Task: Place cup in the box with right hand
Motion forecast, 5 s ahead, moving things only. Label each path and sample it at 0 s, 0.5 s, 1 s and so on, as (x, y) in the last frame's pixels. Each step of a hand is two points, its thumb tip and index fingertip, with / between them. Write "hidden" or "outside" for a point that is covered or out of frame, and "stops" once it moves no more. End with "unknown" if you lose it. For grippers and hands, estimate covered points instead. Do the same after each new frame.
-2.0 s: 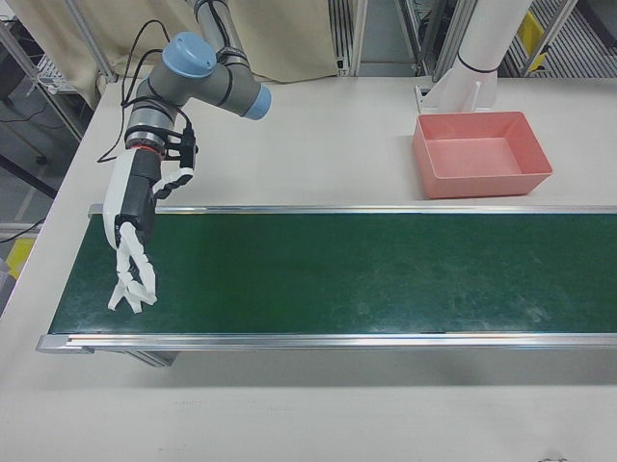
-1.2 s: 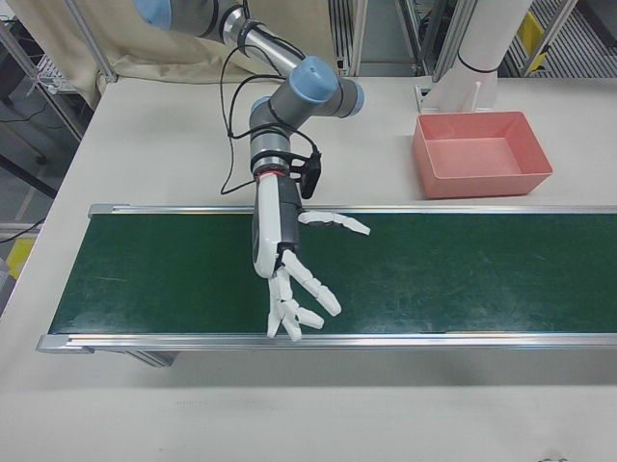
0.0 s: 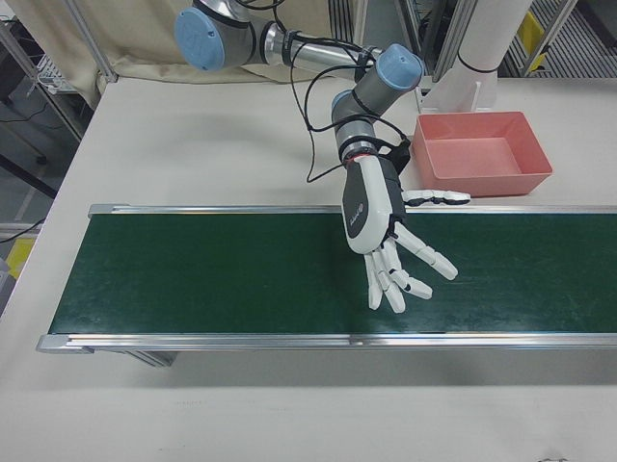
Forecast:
blue plastic cup: hidden hidden hidden hidden hidden hidden hidden (615, 257) (598, 256) (568, 255) (531, 255)
white robot hand: (469, 198)/(455, 277) (467, 214)/(452, 290) (465, 230)/(449, 303) (463, 231)/(446, 303) (461, 225)/(444, 298) (459, 220)/(441, 294) (456, 221)/(438, 295) (453, 223)/(435, 296) (452, 225)/(434, 296) (451, 229)/(434, 296) (450, 230)/(433, 296)

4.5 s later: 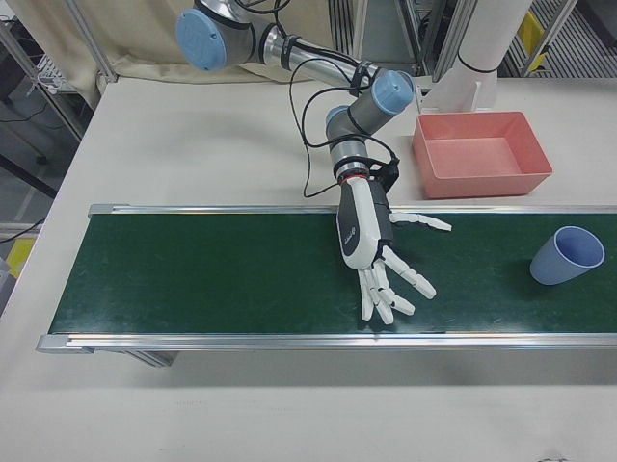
blue plastic cup: (567, 255) (530, 255) (494, 254) (460, 253) (433, 250) (412, 241) (420, 204) (495, 111) (511, 95) (520, 87) (503, 108)
white robot hand: (451, 229)/(434, 296) (450, 230)/(433, 296) (450, 232)/(433, 295) (448, 234)/(432, 294) (442, 236)/(429, 290) (437, 232)/(429, 282) (441, 184)/(444, 247) (501, 83)/(530, 150) (515, 72)/(541, 126) (524, 60)/(549, 109) (515, 49)/(544, 112)

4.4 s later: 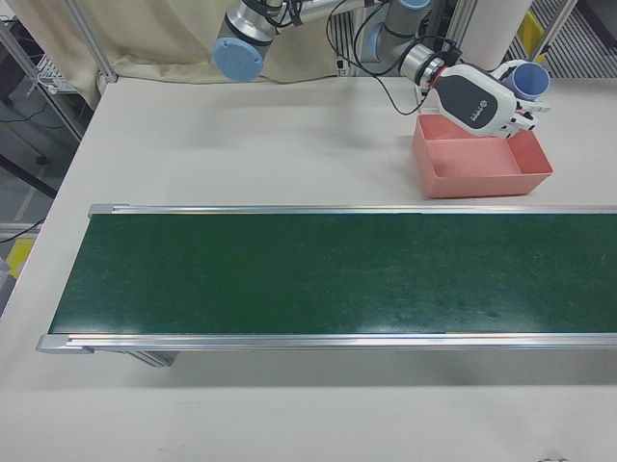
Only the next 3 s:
blue plastic cup: (523, 83) (506, 104) (489, 124) (472, 145) (471, 143) (470, 140) (469, 138)
white robot hand: (526, 63)/(550, 108) (517, 52)/(545, 112) (508, 41)/(541, 115) (498, 30)/(536, 119) (388, 71)/(422, 164) (278, 113)/(307, 210) (167, 155)/(193, 255)

